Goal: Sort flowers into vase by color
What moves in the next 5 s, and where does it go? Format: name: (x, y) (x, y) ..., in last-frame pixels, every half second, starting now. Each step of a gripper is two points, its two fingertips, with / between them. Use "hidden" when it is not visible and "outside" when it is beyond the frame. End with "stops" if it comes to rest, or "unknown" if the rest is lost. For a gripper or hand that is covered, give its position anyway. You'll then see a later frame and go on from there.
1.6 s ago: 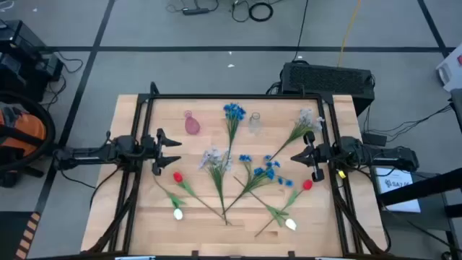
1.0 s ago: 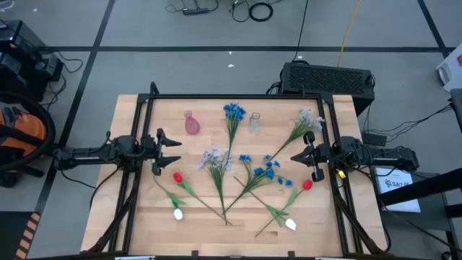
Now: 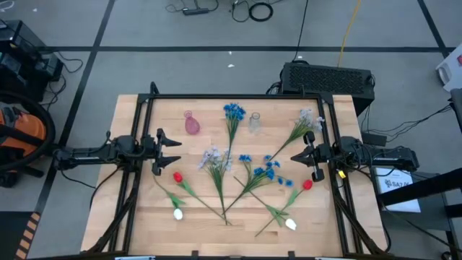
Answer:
robot's left gripper: (182, 145)/(181, 158) (182, 145)/(181, 158) (182, 145)/(181, 158) (182, 145)/(181, 158) (182, 145)/(181, 158) (182, 144)/(181, 157) (179, 139)/(177, 150) (181, 135)/(182, 146) (196, 145)/(202, 156) (208, 157)/(216, 168) (211, 159)/(219, 172)

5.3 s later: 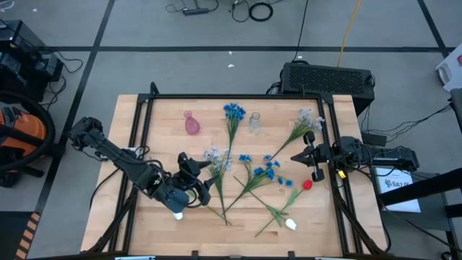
blue flower bunch: (233, 123) (233, 123) (233, 123) (233, 123) (233, 123) (233, 123) (233, 123) (231, 120) (232, 87) (199, 64) (180, 73)
robot's left gripper: (212, 162)/(220, 175) (212, 162)/(220, 175) (212, 162)/(220, 175) (214, 164)/(221, 177) (231, 135)/(240, 144) (230, 119)/(241, 123) (228, 126)/(238, 130) (229, 124)/(230, 124) (227, 95)/(227, 96) (200, 77)/(201, 77) (186, 89)/(186, 89)

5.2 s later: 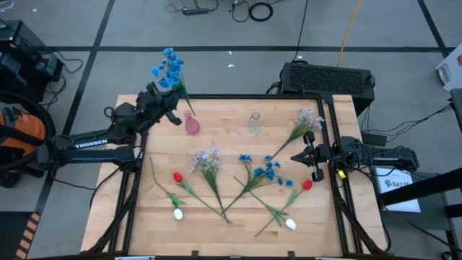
blue flower bunch: (173, 76) (175, 76) (176, 76) (177, 78) (180, 89) (183, 100) stops
robot's left gripper: (182, 87)/(182, 87) (181, 86)/(182, 86) (181, 85)/(181, 85) (181, 89)/(181, 90) (182, 99)/(183, 100) (183, 100)/(187, 105) (182, 101)/(187, 109) (176, 111)/(180, 119) (174, 112)/(179, 118) (176, 122)/(181, 126) (178, 128)/(183, 133)
robot's right gripper: (291, 159)/(291, 159) (291, 159)/(291, 159) (291, 159)/(291, 159) (291, 159)/(291, 159) (291, 159)/(291, 159) (291, 159)/(291, 159) (291, 159)/(291, 159) (291, 159)/(291, 159) (291, 159)/(291, 159) (291, 159)/(291, 159) (290, 148)/(290, 148)

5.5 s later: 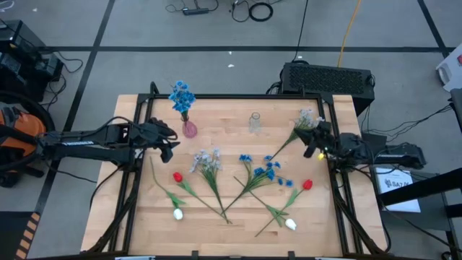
pale lavender flower bunch: (301, 129) (301, 129) (301, 129) (301, 129) (301, 129) (300, 128) (296, 121) (288, 104) (278, 86) (264, 76) (261, 79)
robot's left gripper: (176, 134)/(180, 142) (174, 131)/(178, 140) (173, 130)/(177, 138) (173, 129)/(177, 138) (173, 129)/(177, 138) (173, 129)/(177, 138) (173, 129)/(177, 138) (171, 126)/(176, 134) stops
robot's right gripper: (294, 128)/(294, 128) (290, 115)/(290, 115) (294, 125)/(294, 125) (295, 130)/(300, 133) (291, 129)/(301, 137) (290, 135)/(300, 142) (291, 136)/(292, 136) (284, 113)/(284, 113) (271, 102)/(271, 101) (254, 87)/(254, 86) (255, 87)/(255, 87)

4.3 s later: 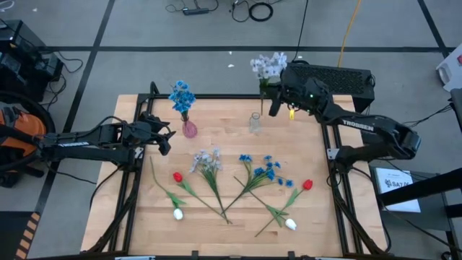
pale lavender flower bunch: (267, 74) (258, 77) (264, 82) (270, 87) (260, 95) (258, 95) (261, 94) (248, 93) stops
robot's right gripper: (259, 85)/(259, 84) (252, 85)/(252, 85) (264, 87)/(264, 87) (260, 92)/(260, 92) (253, 101)/(253, 101) (251, 105)/(251, 103) (257, 107)/(259, 103) (265, 111)/(268, 106) (271, 111)/(273, 107) (273, 113)/(274, 111) (273, 113)/(275, 111)

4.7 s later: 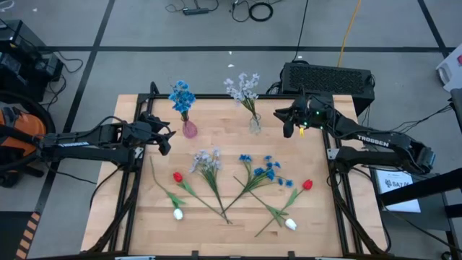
robot's left gripper: (170, 123)/(176, 132) (170, 123)/(176, 132) (170, 123)/(176, 132) (170, 123)/(176, 132) (170, 123)/(176, 132) (170, 123)/(176, 132) (170, 123)/(176, 132) (173, 128)/(178, 137) (179, 132)/(183, 141) stops
robot's right gripper: (273, 113)/(274, 111) (274, 114)/(275, 113) (271, 125)/(271, 125) (277, 143)/(277, 143) (278, 186)/(278, 186) (273, 204)/(273, 204) (272, 204)/(272, 204) (272, 201)/(272, 201) (285, 194)/(285, 194) (298, 192)/(298, 192) (296, 195)/(300, 196)

